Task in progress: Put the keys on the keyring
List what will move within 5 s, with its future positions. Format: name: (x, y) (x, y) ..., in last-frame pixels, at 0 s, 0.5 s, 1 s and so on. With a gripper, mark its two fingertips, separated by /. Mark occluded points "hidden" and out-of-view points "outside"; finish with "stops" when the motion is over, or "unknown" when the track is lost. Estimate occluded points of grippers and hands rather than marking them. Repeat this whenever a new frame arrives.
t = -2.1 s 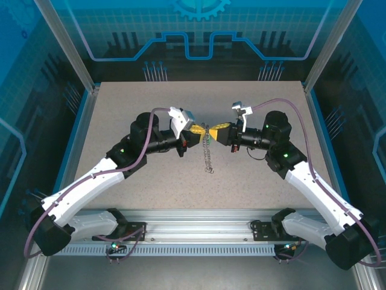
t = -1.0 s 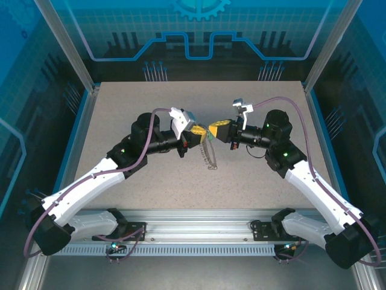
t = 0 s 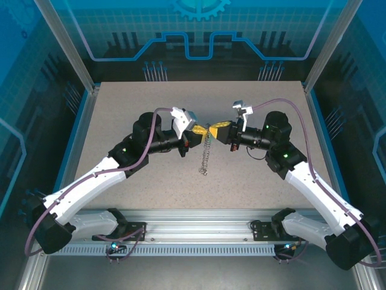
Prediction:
large metal ring with small keyrings: (206, 149) (206, 148) (207, 143) (210, 136) (210, 131) (212, 132) (210, 130) (209, 131) (209, 134) (209, 137) (210, 138)
key with green tag: (210, 135) (210, 134) (212, 131) (213, 127) (215, 126) (216, 126) (215, 125) (215, 126) (216, 128) stops
robot's left gripper: (207, 132)/(207, 133) (206, 130)/(207, 131) (206, 123)/(206, 124) (205, 116)/(205, 117) (209, 116)/(209, 117) (210, 116)/(210, 116) (210, 115)/(210, 115) (209, 114)/(210, 118) (196, 104)/(202, 114) (202, 109)/(207, 118) (205, 113)/(207, 120)
robot's right gripper: (211, 128)/(211, 128) (213, 131)/(213, 131) (217, 134)/(220, 131) (223, 127)/(226, 124) (219, 118)/(221, 114) (215, 118)/(216, 116) (214, 117)/(214, 116) (213, 118)/(214, 118) (215, 117)/(216, 117) (214, 122)/(214, 122) (214, 124)/(214, 123)

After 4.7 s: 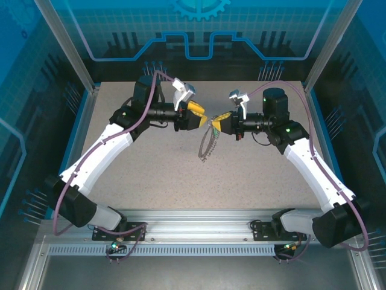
key with green tag: (216, 131) (215, 131) (215, 130) (215, 130) (216, 128) (215, 125) (214, 122) stops
robot's left gripper: (204, 112)/(206, 119) (206, 115)/(208, 121) (207, 117)/(209, 122) (209, 119)/(210, 123) (211, 121)/(211, 121) (210, 119)/(210, 119) (210, 116)/(210, 117) (210, 116)/(210, 116) stops
robot's right gripper: (214, 123)/(214, 123) (214, 123)/(214, 123) (213, 123)/(214, 123) (214, 122)/(214, 122) (215, 121)/(215, 121) (222, 126)/(224, 122) (219, 126)/(220, 120) (212, 127)/(214, 123) (211, 125)/(212, 123) (212, 125)/(212, 124) (208, 129)/(209, 128)

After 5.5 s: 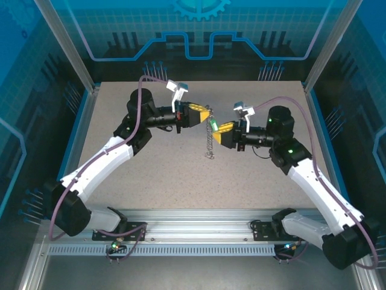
robot's left gripper: (208, 113)/(209, 113) (207, 109)/(207, 109) (207, 107)/(207, 107) (208, 107)/(208, 107) (209, 107)/(209, 108) (202, 102)/(204, 110) (203, 107)/(204, 115) (204, 113)/(205, 119) (208, 117)/(209, 122) (211, 119)/(211, 119) (212, 115)/(212, 115)
robot's right gripper: (214, 135)/(215, 131) (224, 117)/(228, 112) (219, 108)/(222, 103) (212, 109)/(214, 105) (212, 108)/(212, 108) (213, 112)/(213, 111) (212, 117)/(212, 117) (212, 120)/(212, 119) (212, 120)/(212, 119) (214, 119)/(214, 115) (218, 122)/(218, 118)

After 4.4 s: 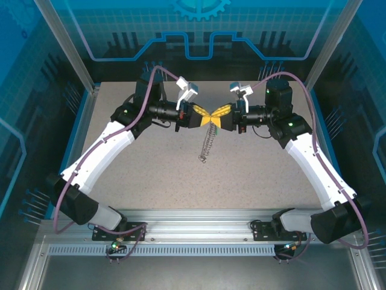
large metal ring with small keyrings: (209, 138) (209, 137) (208, 136) (208, 134) (211, 134) (213, 134) (207, 128) (205, 127) (208, 130) stops
key with green tag: (217, 129) (217, 129) (217, 129) (217, 129) (215, 127) (213, 124) (209, 119) (210, 121) (213, 121) (213, 121) (215, 123)
robot's left gripper: (210, 119)/(210, 119) (212, 116)/(212, 116) (212, 114)/(212, 115) (210, 115)/(210, 115) (210, 115)/(210, 115) (209, 113)/(209, 113) (208, 109)/(208, 109) (208, 108)/(208, 109) (209, 109)/(209, 109) (209, 108)/(210, 112) (203, 102)/(205, 113)
robot's right gripper: (212, 119)/(213, 117) (218, 122)/(218, 117) (218, 121)/(218, 121) (215, 123)/(215, 122) (208, 123)/(208, 123) (216, 132)/(217, 127) (226, 123)/(228, 118) (216, 115)/(218, 109) (213, 112)/(214, 109) (214, 111)/(214, 110) (218, 115)/(218, 115)

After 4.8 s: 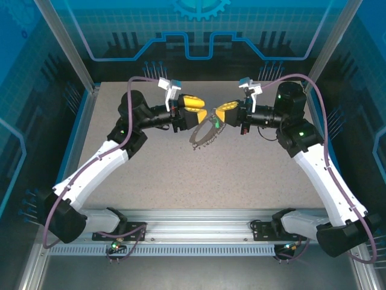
large metal ring with small keyrings: (209, 128) (210, 132) (211, 135) (212, 138) (211, 138) (211, 139) (211, 139) (211, 138) (213, 138) stops
key with green tag: (215, 122) (215, 125) (214, 128) (214, 130) (216, 130) (215, 130) (215, 130) (215, 130) (216, 129) stops
robot's left gripper: (204, 103)/(206, 112) (205, 108)/(207, 117) (208, 115)/(210, 123) (212, 118)/(213, 125) (210, 112)/(211, 123) (210, 113)/(211, 121) (213, 117)/(214, 122) (214, 121)/(214, 121) (216, 123)/(216, 124) (217, 117)/(217, 117) (217, 117)/(217, 117)
robot's right gripper: (217, 112)/(218, 111) (218, 119)/(218, 119) (217, 121)/(217, 120) (217, 120)/(217, 120) (217, 121)/(217, 121) (217, 120)/(217, 119) (217, 120)/(217, 119) (216, 121)/(216, 120) (226, 119)/(228, 113) (226, 131)/(229, 124) (220, 135)/(222, 127)

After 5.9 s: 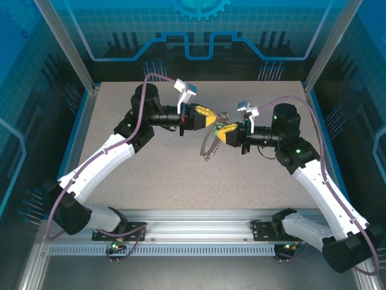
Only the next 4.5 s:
large metal ring with small keyrings: (214, 135) (211, 135) (213, 136) (213, 137) (211, 138) (213, 138) (215, 137) (217, 134) (215, 125) (213, 120)
key with green tag: (219, 129) (222, 125) (222, 122) (222, 120) (221, 120) (218, 121) (222, 119) (224, 114) (222, 107) (219, 103)
robot's left gripper: (215, 117)/(215, 117) (214, 118)/(214, 118) (214, 118)/(214, 119) (215, 118)/(215, 119) (214, 118)/(214, 119) (214, 119)/(214, 119) (215, 119)/(215, 119) (213, 115)/(215, 123) (199, 111)/(206, 121) (184, 112)/(194, 119)
robot's right gripper: (219, 133)/(219, 133) (222, 131)/(222, 130) (221, 126)/(222, 126) (224, 125)/(224, 124) (220, 125)/(220, 125) (218, 126)/(218, 125) (225, 123)/(225, 123) (226, 118)/(226, 118) (223, 112)/(224, 112) (217, 100)/(218, 100)

